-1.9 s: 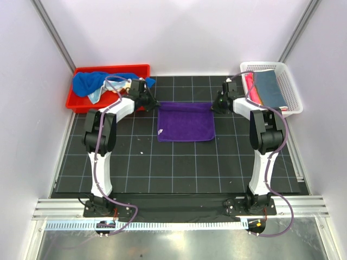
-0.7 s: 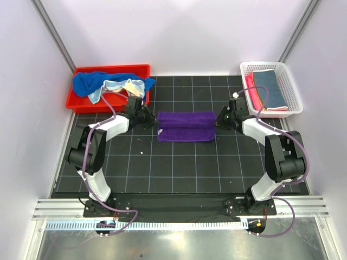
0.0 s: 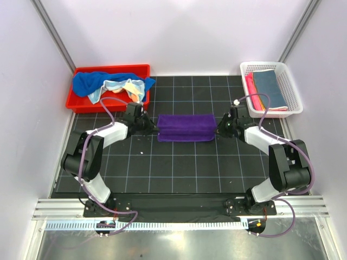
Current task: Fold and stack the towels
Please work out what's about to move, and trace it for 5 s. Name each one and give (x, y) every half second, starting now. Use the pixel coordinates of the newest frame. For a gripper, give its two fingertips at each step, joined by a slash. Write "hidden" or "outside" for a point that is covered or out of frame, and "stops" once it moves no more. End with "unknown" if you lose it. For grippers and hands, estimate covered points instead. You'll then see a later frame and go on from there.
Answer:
purple towel: (187, 128) (187, 128) (187, 128) (187, 129) (187, 129) (188, 129) (188, 129) (204, 134) (236, 144) stops
robot's left gripper: (159, 130)/(159, 130) (159, 135)/(160, 134) (156, 124)/(158, 122) (160, 134)/(160, 134) (157, 132)/(160, 131) (155, 126)/(162, 123) (155, 124)/(162, 121) (152, 125)/(158, 121) (152, 128)/(158, 125) (151, 130)/(158, 127) (149, 129)/(156, 126)
robot's right gripper: (214, 131)/(215, 132) (214, 135)/(216, 136) (214, 126)/(219, 128) (209, 136)/(213, 138) (212, 129)/(218, 131) (212, 121)/(221, 123) (209, 127)/(214, 128) (228, 136)/(229, 137) (258, 146)/(270, 154) (221, 121)/(235, 128) (206, 128)/(217, 134)

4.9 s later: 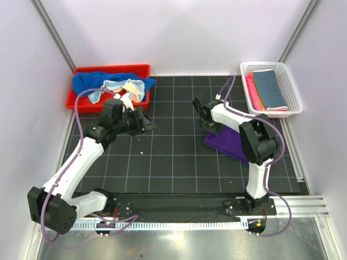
purple towel: (237, 145) (237, 145) (238, 146) (239, 146) (240, 147) (247, 150) (263, 153) (275, 147) (278, 119) (277, 101) (274, 93)
robot's left gripper: (149, 129)/(156, 126) (148, 128)/(155, 126) (146, 130)/(153, 127) (146, 131)/(153, 128) (146, 132)/(153, 129) (146, 133)/(153, 130) (145, 135)/(152, 133) (140, 138)/(148, 137) (137, 138)/(145, 136) (133, 137)/(142, 135) (130, 136)/(138, 134)
robot's right gripper: (206, 128)/(217, 134) (207, 131)/(218, 136) (208, 128)/(219, 133) (210, 131)/(221, 136) (211, 135)/(220, 140) (226, 141)/(227, 142) (261, 142)/(262, 144) (277, 120)/(278, 121) (283, 90)/(283, 92) (278, 78)/(279, 79) (269, 74)/(270, 76)

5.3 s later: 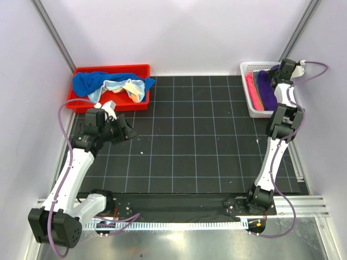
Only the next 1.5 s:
robot's right gripper: (269, 71)/(270, 73) (268, 64)/(271, 75) (266, 61)/(269, 73) (214, 88)/(226, 97)

